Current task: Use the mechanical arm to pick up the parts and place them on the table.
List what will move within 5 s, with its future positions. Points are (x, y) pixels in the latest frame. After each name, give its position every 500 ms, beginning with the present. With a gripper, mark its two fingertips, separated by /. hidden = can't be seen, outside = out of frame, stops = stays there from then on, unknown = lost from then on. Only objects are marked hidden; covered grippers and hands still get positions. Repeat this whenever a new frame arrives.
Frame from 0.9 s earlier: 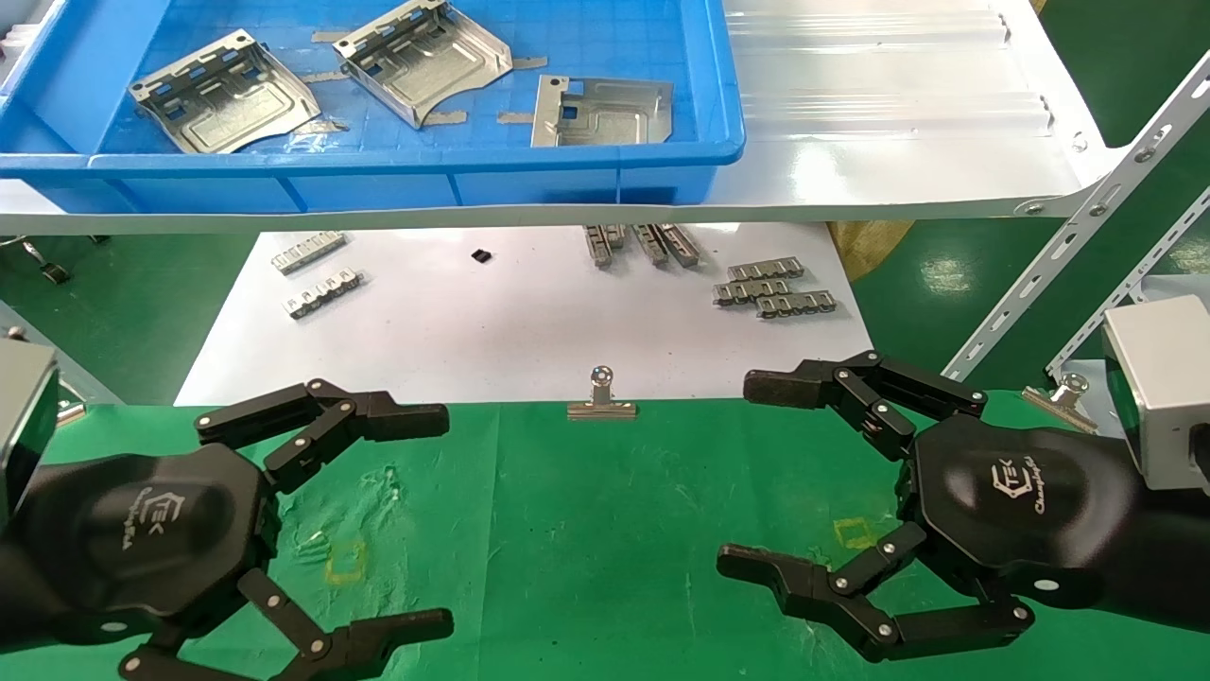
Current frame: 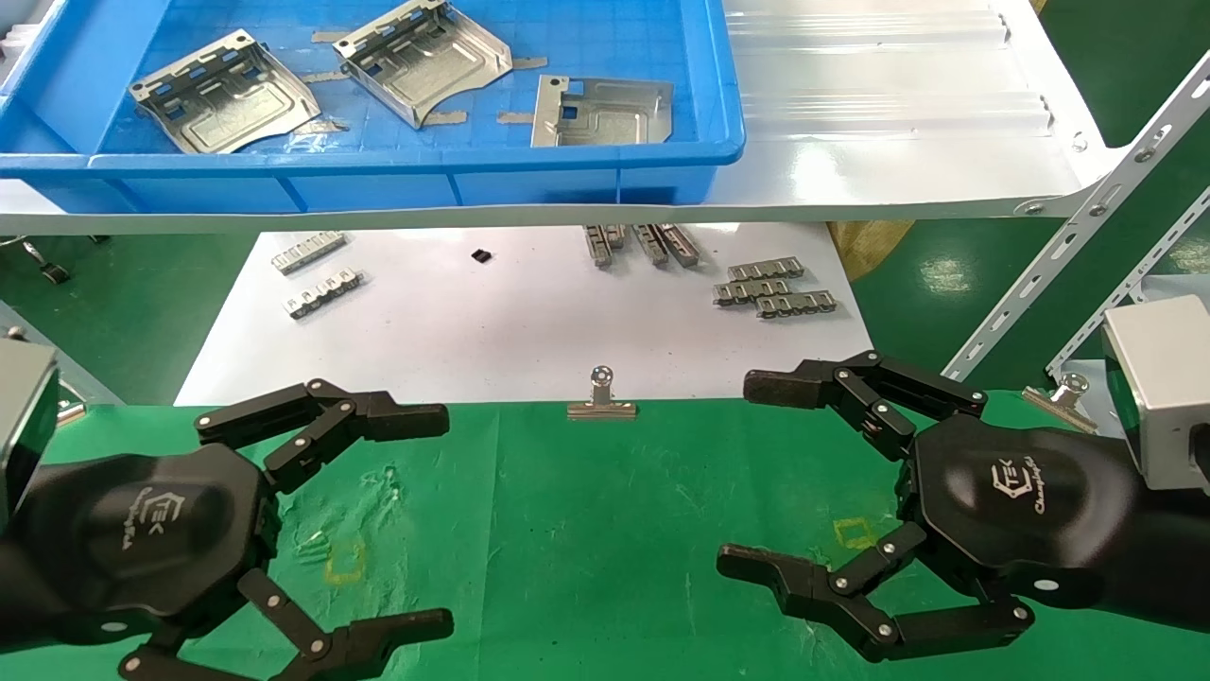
stamped metal bracket: (423, 61) (423, 61) (423, 61) (423, 61) (423, 61) (423, 61) (423, 61) (425, 59) (430, 59) (413, 153) (381, 309)
robot's left gripper: (446, 597)/(442, 429) (446, 597)/(442, 429) (446, 597)/(442, 429) (446, 596)/(442, 428) (472, 311)/(437, 191) outside (448, 18)/outside (425, 29)/outside (408, 22)/(380, 2) outside (412, 44)/(406, 26)
robot's right gripper: (731, 556)/(744, 382) (725, 546)/(738, 387) (710, 513)/(720, 407) (702, 473)/(705, 438) (702, 460)/(703, 451) (702, 460)/(703, 451) (702, 472)/(705, 439) (709, 510)/(718, 409) (725, 545)/(737, 387) (731, 556)/(744, 382) (731, 556)/(744, 381)

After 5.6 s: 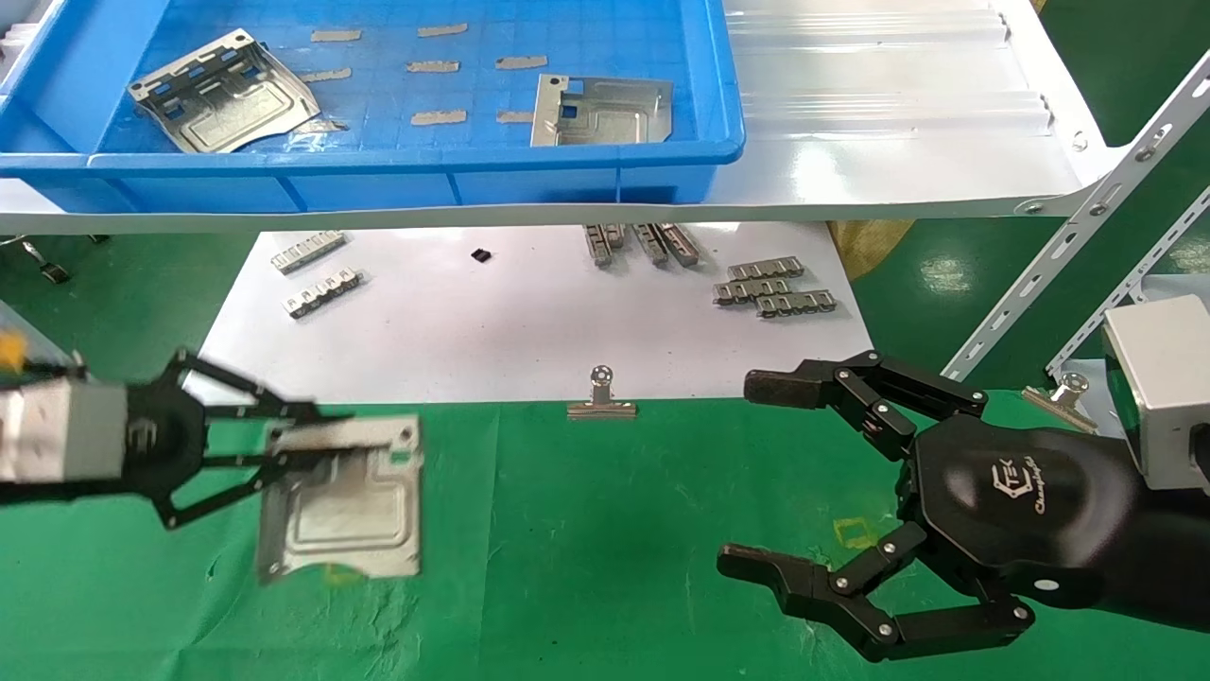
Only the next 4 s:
stamped metal bracket: (342, 498) (321, 550) (333, 564) stops
robot's left gripper: (336, 422)/(336, 408) (325, 494)/(325, 480) (332, 501)/(334, 481) (338, 493)/(334, 443) (343, 503)/(334, 422) (378, 493)/(363, 395) (409, 493)/(391, 383) (432, 526)/(419, 394) (447, 602)/(443, 433)

